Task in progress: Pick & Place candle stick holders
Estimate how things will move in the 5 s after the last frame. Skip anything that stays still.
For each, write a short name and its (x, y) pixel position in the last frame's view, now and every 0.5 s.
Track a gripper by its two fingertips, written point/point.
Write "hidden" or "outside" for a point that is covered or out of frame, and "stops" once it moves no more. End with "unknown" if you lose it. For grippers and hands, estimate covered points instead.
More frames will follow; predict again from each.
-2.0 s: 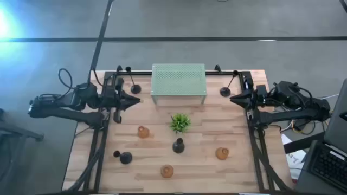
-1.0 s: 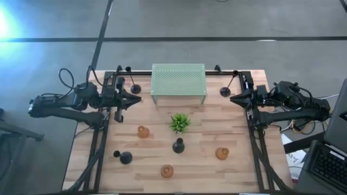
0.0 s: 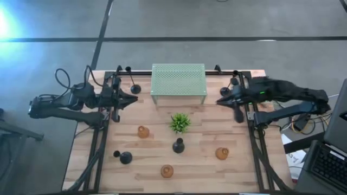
tall black candlestick holder: (229, 84) (229, 84) (229, 84) (229, 84) (229, 84) (229, 84) (229, 84) (229, 84) (229, 84) (225, 77) (226, 66)
robot's right gripper: (216, 104)/(216, 103) (226, 105)/(226, 104) (229, 99)/(230, 98) (229, 96)/(230, 96) (231, 92)/(234, 91) (232, 86)/(239, 85) (232, 83)/(238, 83) (230, 79)/(236, 78) (229, 78)/(231, 77) (225, 70)/(225, 70) (225, 59)/(225, 59)

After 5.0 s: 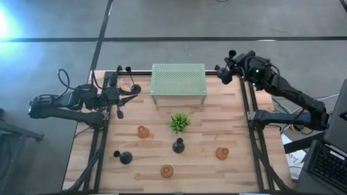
tall black candlestick holder: (226, 66) (215, 60) (204, 58) (201, 57) (200, 58) stops
robot's left gripper: (138, 94)/(138, 95) (138, 94)/(138, 95) (138, 94)/(138, 94) (138, 94)/(138, 94) (138, 94)/(138, 94) (138, 93)/(138, 94) (138, 93)/(138, 94) (138, 93)/(138, 94) (138, 93)/(138, 94) (137, 91)/(137, 92) (130, 80)/(130, 81)
robot's right gripper: (225, 59)/(225, 59) (212, 54)/(212, 54) (201, 52)/(201, 52) (199, 51)/(199, 51) (195, 53)/(195, 53) (197, 52)/(197, 52) (196, 53)/(196, 53) (196, 54)/(197, 52) (197, 56)/(200, 51) (210, 63)/(213, 58) (218, 69)/(220, 65)

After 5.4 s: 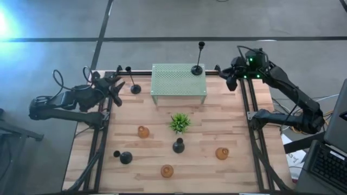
tall black candlestick holder: (133, 81) (133, 81) (133, 81) (133, 81) (133, 81) (133, 81) (134, 81) (136, 65) (146, 61) (158, 58) (161, 58)
robot's left gripper: (126, 80)/(130, 84) (125, 83)/(131, 88) (124, 85)/(131, 89) (124, 83)/(131, 85) (127, 78)/(134, 80) (130, 75)/(136, 78) (135, 73)/(135, 73) (137, 57)/(137, 57) (152, 49)/(152, 49) (164, 50)/(164, 50) (163, 49)/(163, 49)

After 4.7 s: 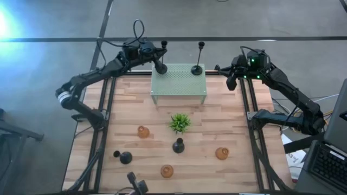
robot's left gripper: (166, 50)/(166, 50) (161, 51)/(161, 51) (161, 51)/(161, 51) (161, 51)/(161, 52) (161, 51)/(162, 52) (158, 51)/(161, 55) (146, 56)/(150, 62) (139, 76)/(141, 83) (138, 105)/(138, 113) (131, 122)/(133, 128) (139, 129)/(140, 135)

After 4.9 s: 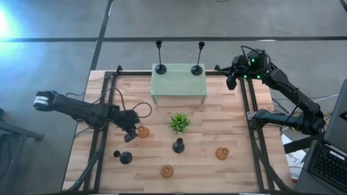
amber glass candle holder: (143, 132) (147, 132) (147, 131) (148, 131) (151, 129) (156, 125) (168, 105) (176, 87) (178, 73) (178, 70) (178, 69)
robot's left gripper: (137, 129)/(138, 136) (145, 127)/(146, 133) (148, 126)/(148, 133) (149, 125)/(149, 132) (153, 127)/(153, 131) (159, 123)/(159, 127) (170, 100)/(171, 104) (179, 75)/(181, 79) (178, 67)/(181, 70) (178, 64)/(182, 66) (177, 62)/(181, 64)

